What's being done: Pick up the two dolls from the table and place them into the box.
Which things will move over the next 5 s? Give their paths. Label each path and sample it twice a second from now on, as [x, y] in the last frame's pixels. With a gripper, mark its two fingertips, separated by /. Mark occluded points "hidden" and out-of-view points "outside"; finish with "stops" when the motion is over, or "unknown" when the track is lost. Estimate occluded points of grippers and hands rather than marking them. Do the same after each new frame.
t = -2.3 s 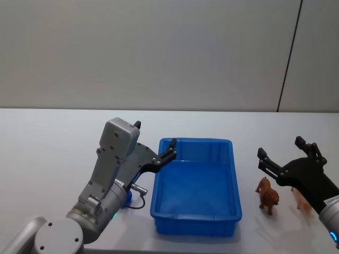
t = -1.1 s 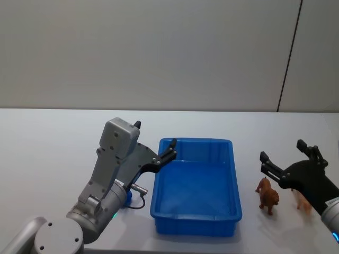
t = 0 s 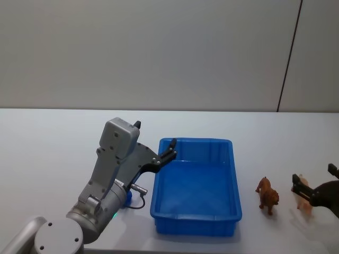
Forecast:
pink toy pig: [302, 194] [302, 194] [302, 194] [302, 194] [302, 191] [302, 171] [277, 155] [247, 140] [215, 169] [208, 200] [208, 200]
robot's right gripper: [293, 179]/[326, 168] [291, 191]/[323, 182] [286, 200]/[317, 191] [288, 202]/[312, 196] [294, 201]/[305, 198] [294, 182]/[305, 179] [276, 151]/[288, 147] [238, 154]/[248, 148] [209, 178]/[220, 169] [198, 182]/[222, 164] [225, 165]/[255, 149]

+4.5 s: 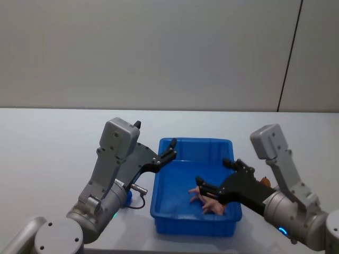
brown toy lion: [268, 195] [268, 195] [268, 195] [268, 195] [268, 195] [268, 194] [272, 182] [259, 157] [235, 148] [219, 172] [219, 193]
robot's right gripper: [198, 182]/[222, 164] [225, 165]/[255, 149] [253, 171]/[284, 157] [257, 187]/[286, 173] [254, 198]/[282, 184] [259, 198]/[276, 190] [264, 188]/[276, 183] [256, 155]/[270, 148] [224, 155]/[237, 147] [205, 172]/[221, 160] [208, 169]/[236, 150]

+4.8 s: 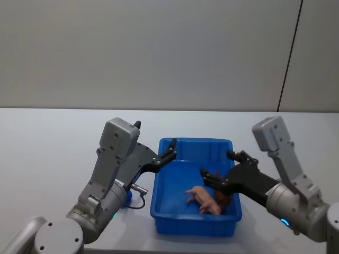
small round blue toy: [121, 196] [121, 196] [121, 196] [121, 196] [121, 196] [121, 196] [121, 196] [121, 196] [122, 195] [124, 180] [137, 157]
robot's left gripper: [137, 123]/[171, 139] [137, 123]/[171, 139] [137, 123]/[171, 139] [124, 131]/[158, 147] [101, 157]/[135, 169] [96, 175]/[127, 186] [101, 183]/[130, 194] [104, 184]/[131, 196] [113, 186]/[129, 194] [115, 173]/[128, 180] [125, 141]/[136, 147]
robot's right gripper: [202, 172]/[226, 155] [227, 164]/[255, 145] [247, 165]/[275, 146] [253, 165]/[281, 147] stops

